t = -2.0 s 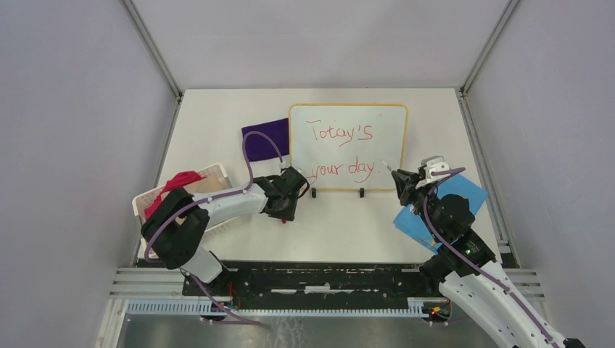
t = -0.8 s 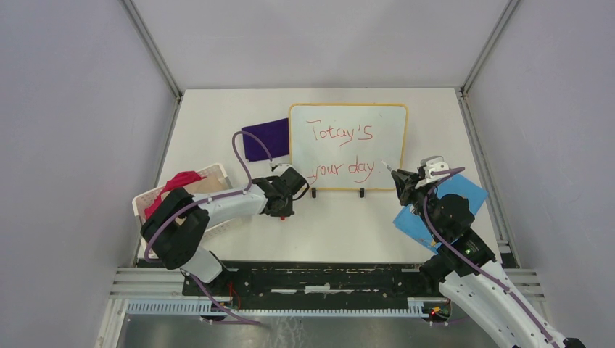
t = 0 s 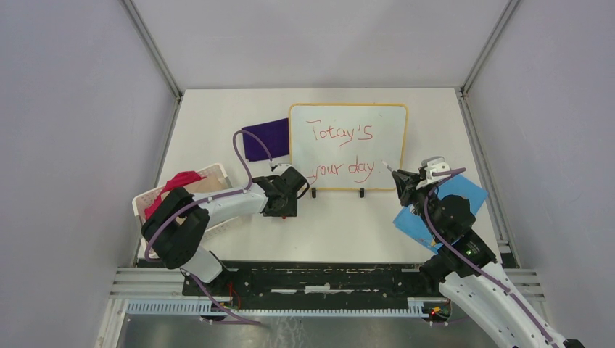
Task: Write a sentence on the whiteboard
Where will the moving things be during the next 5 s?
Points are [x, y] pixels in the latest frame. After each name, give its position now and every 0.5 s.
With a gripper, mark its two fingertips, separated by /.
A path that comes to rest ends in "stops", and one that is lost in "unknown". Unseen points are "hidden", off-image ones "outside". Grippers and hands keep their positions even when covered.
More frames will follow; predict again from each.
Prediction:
red marker cap: [283, 214] [283, 214] [283, 214] [283, 214] [283, 214] [283, 214] [285, 207] [287, 194] [290, 181] [292, 168] [298, 148]
white marker pen: [395, 174] [396, 175] [396, 176] [396, 176] [396, 176] [396, 176] [396, 174] [397, 170] [398, 165] [385, 149] [373, 145]
robot's left gripper: [274, 212]/[290, 212] [278, 211]/[288, 211] [279, 211]/[288, 211] [281, 210]/[288, 210] [280, 210]/[288, 210] [280, 211]/[286, 211] [282, 211]/[285, 211] [279, 214]/[281, 214] [285, 185]/[288, 185] [294, 166]/[296, 167] [296, 154]/[298, 155]
robot's right gripper: [394, 171]/[397, 170] [395, 172]/[397, 171] [395, 173]/[398, 172] [396, 173]/[399, 172] [396, 173]/[399, 172] [396, 173]/[399, 172] [396, 173]/[399, 172] [397, 173]/[399, 172] [397, 168]/[400, 167] [387, 149]/[389, 148] [351, 133]/[354, 131]

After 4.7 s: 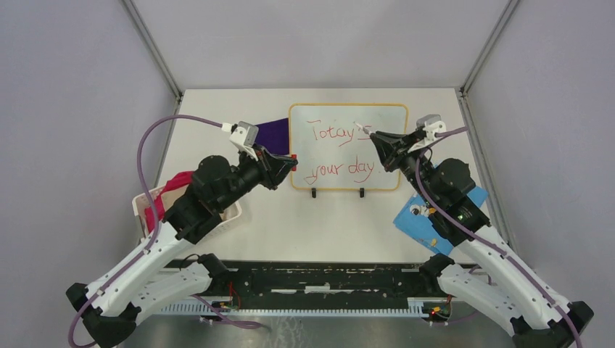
red marker cap: [294, 162] [301, 133] [308, 104] [302, 98] [287, 110] [292, 112] [299, 114] [301, 121] [301, 125] [301, 129] [302, 132]
white marker pen: [374, 137] [373, 152] [372, 168] [339, 192] [348, 174] [337, 173] [332, 173] [329, 174] stops
robot's left gripper: [294, 158]/[296, 159] [299, 145]/[301, 146] [310, 106]/[311, 106] [305, 92]/[305, 92] [286, 105]/[286, 105] [290, 108]/[290, 107] [299, 110]/[299, 109] [301, 118]/[300, 118] [301, 121]/[300, 120] [302, 127]/[301, 126] [301, 129]/[300, 128]
robot's right gripper: [373, 134]/[375, 132] [342, 146]/[345, 143] [366, 168]/[369, 166] [335, 195]/[338, 194] [349, 178]/[353, 176] [339, 178]/[343, 176] [333, 177]/[336, 174] [328, 178]/[332, 176] stops

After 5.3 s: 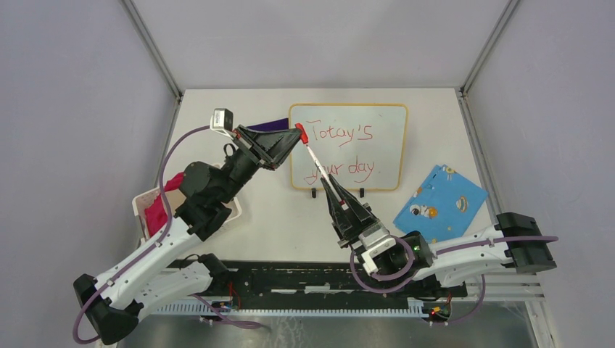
red marker cap: [302, 134] [301, 135] [301, 137] [302, 138] [304, 140] [307, 140] [314, 138] [317, 138] [315, 138] [314, 138] [319, 137]
white marker pen: [324, 173] [323, 174] [323, 174] [323, 174] [322, 175] [323, 174] [329, 171] [333, 171] [333, 171] [333, 171] [340, 169]
robot's left gripper: [301, 129]/[301, 129] [301, 132]/[300, 131] [301, 133]/[301, 132] [302, 135]/[302, 135] [304, 138]/[304, 137] [307, 137]/[307, 136] [315, 136]/[315, 136] [318, 137]/[318, 137] [316, 137]/[316, 137] [322, 145]/[321, 144] [318, 142]/[316, 138]
robot's right gripper: [324, 177]/[328, 175] [323, 177]/[327, 175] [322, 176]/[326, 174] [322, 175]/[325, 173] [319, 173]/[323, 171] [317, 168]/[320, 167] [324, 163]/[328, 162] [329, 165]/[332, 163] [328, 165]/[332, 163] [328, 164]/[332, 162] [337, 164]/[340, 162]

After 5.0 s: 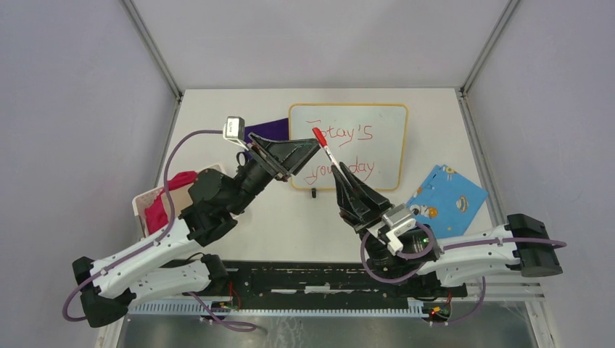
red marker cap: [319, 137] [325, 137] [326, 137] [326, 137] [326, 137] [326, 137] [325, 136] [325, 133] [326, 131] [326, 128] [332, 121]
white marker pen: [339, 169] [345, 169] [346, 169] [346, 169] [346, 169] [346, 169] [345, 168] [344, 166] [345, 163] [345, 160] [349, 153]
robot's left gripper: [318, 143]/[317, 139] [319, 132]/[320, 128] [323, 132]/[325, 129] [327, 134]/[329, 131] [328, 133]/[329, 132] [330, 133]/[330, 132] [330, 132]/[330, 132] [330, 133]/[330, 132] [333, 133]/[333, 133] [338, 140]/[338, 139] [331, 161]/[338, 160]
robot's right gripper: [336, 164]/[339, 162] [343, 164]/[346, 163] [343, 165]/[346, 163] [343, 165]/[346, 163] [343, 165]/[346, 163] [342, 165]/[346, 163] [341, 163]/[344, 161] [340, 162]/[343, 160] [341, 160]/[344, 158] [341, 155]/[344, 154] [346, 148]/[350, 147]

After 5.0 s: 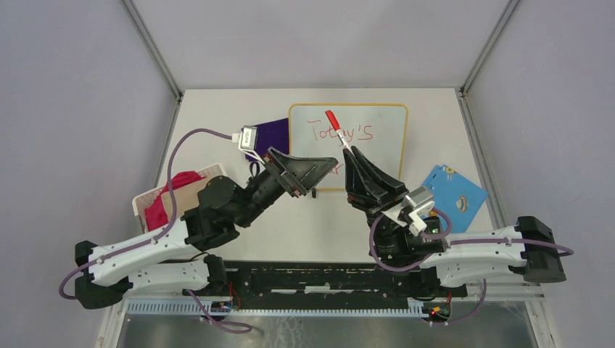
red marker cap: [332, 120] [343, 121] [341, 129] [342, 130] [340, 131] stops
white marker pen: [350, 152] [362, 153] [361, 161] [363, 162] [361, 162] [358, 164] stops
robot's left gripper: [329, 158]/[336, 158] [308, 127]/[321, 124] [324, 120]/[340, 124] [337, 120]/[342, 124] [344, 122]/[346, 125] [342, 126]/[344, 128] [340, 129]/[340, 129] [347, 129]/[347, 130] stops
robot's right gripper: [348, 148]/[351, 146] [360, 149]/[364, 147] [358, 157]/[361, 155] [361, 157]/[364, 155] [358, 158]/[361, 156] stops

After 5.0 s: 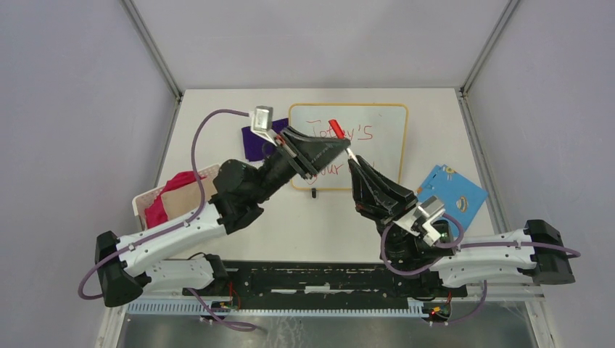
red marker cap: [336, 130] [336, 128] [334, 129] [329, 132] [329, 132] [329, 132] [323, 132] [286, 129] hidden hidden hidden
white marker pen: [356, 161] [356, 160] [355, 160] [350, 162] [350, 162] [349, 162] [345, 161] [304, 156] [281, 208] [282, 224] [283, 226]
robot's left gripper: [350, 141]/[351, 142] [355, 161]/[358, 167] [338, 133]/[340, 138] [339, 133]/[340, 139] [338, 134]/[338, 138] [343, 144]/[342, 145] [338, 143]/[338, 143] [298, 137]/[299, 137] [281, 192]/[282, 192] [282, 213]/[284, 213] [283, 214]/[285, 214]
robot's right gripper: [353, 158]/[356, 156] [352, 156]/[355, 154] [352, 157]/[355, 155] [346, 159]/[349, 157] [345, 159]/[348, 157] [345, 159]/[348, 157] [338, 169]/[355, 156] [351, 189]/[369, 171] [345, 206]/[361, 192] stops

